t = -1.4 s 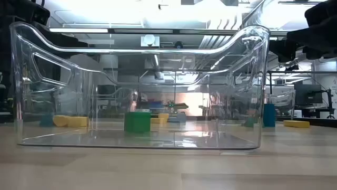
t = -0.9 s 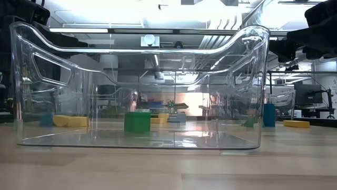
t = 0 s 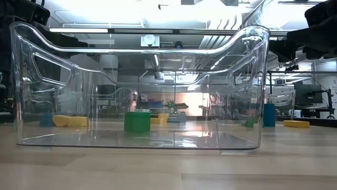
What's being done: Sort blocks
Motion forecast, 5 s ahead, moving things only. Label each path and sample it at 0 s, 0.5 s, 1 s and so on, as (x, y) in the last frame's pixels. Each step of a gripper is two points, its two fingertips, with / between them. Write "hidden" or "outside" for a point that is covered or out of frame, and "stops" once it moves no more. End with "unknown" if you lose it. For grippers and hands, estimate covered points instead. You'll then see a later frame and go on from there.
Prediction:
robot's right gripper: (288, 35)/(266, 46) (288, 35)/(266, 46) (288, 35)/(266, 46) (288, 35)/(266, 46) outside outside outside outside/(336, 23) outside outside outside

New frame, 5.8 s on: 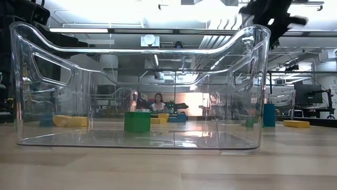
small green block: (249, 122) (249, 122) (249, 122) (248, 122) (248, 122) (241, 101) (244, 95) (247, 95) (251, 119) stops
robot's right gripper: (255, 51)/(262, 52) (239, 69)/(254, 72) (243, 83)/(263, 89) (248, 123)/(271, 123) (242, 130)/(262, 129) (226, 95)/(235, 97) (240, 76)/(248, 77) (234, 64)/(250, 68) outside/(299, 32) outside/(205, 23) (126, 47)/(145, 66)

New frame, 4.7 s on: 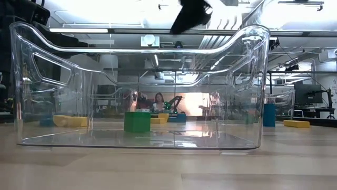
large clear plastic bin: (140, 94) (140, 94) (140, 94) (141, 94) (144, 96) (146, 96) (149, 97) stops
green cube: (137, 122) (137, 122) (137, 122) (137, 122) (137, 122) (138, 104) (138, 74) (175, 74) (220, 80) (241, 84) (237, 106)
robot's right gripper: (178, 7)/(171, 35) (113, 55)/(143, 75) (120, 90)/(158, 97) (118, 108)/(156, 113) (116, 126)/(154, 127) (118, 123)/(150, 124) (124, 95)/(138, 96) (181, 21)/(190, 22) (226, 72)/(232, 69) (243, 84)/(250, 84) (236, 86)/(248, 88)

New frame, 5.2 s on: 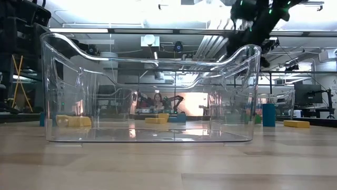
green block: hidden hidden hidden hidden hidden hidden (259, 69) (230, 79) (224, 117) stops
robot's left gripper: (88, 47)/(79, 44) (88, 47)/(79, 44) (87, 22)/(77, 3) (89, 17)/outside (94, 29)/(87, 9) (94, 31)/(88, 11) (97, 26)/(92, 8) (109, 7)/outside outside outside outside
robot's right gripper: (222, 69)/(232, 77) (291, 25)/(297, 51) outside outside outside outside/(328, 102) (243, 62)/(247, 61) (226, 62)/(234, 64) stops

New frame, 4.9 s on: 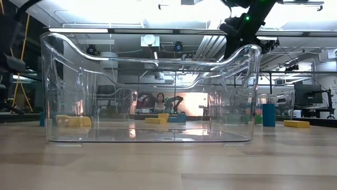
long flat green block: hidden hidden (62, 50) (155, 43) (169, 47) (172, 43) (217, 66) (243, 84) (278, 120) stops
robot's left gripper: outside outside (94, 38)/(91, 36) (160, 47)/(160, 48) (171, 47)/(171, 48) (170, 44)/(170, 46) (126, 33)/(127, 30) (76, 42)/(74, 32) outside outside outside
robot's right gripper: (225, 60)/(232, 62) (225, 60)/(232, 62) (197, 24)/(203, 37) (173, 27)/(181, 40) (171, 38)/(179, 49) (173, 40)/(176, 43) (215, 58)/(218, 59) (238, 73)/(247, 74) (233, 72)/(247, 75) stops

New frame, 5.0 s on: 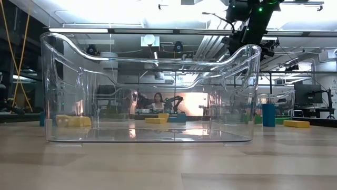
dark green block: hidden hidden hidden hidden hidden (171, 11) (171, 11) (178, 17) (212, 47) (247, 89) (246, 112)
robot's left gripper: outside outside outside (106, 28)/(108, 24) (148, 17)/(149, 14) (168, 6)/(170, 3) (168, 8)/(169, 5) (155, 6)/outside (124, 32)/(131, 18) (124, 35)/(129, 16) (127, 17)/outside
robot's right gripper: (231, 71)/(244, 75) (231, 71)/(244, 75) (229, 70)/(242, 74) (194, 12)/(199, 30) (162, 5)/(174, 18) (161, 12)/(176, 18) (168, 15)/(170, 16) (165, 15)/(168, 16) (228, 59)/(230, 58) (254, 84)/(258, 85) (240, 74)/(250, 78)

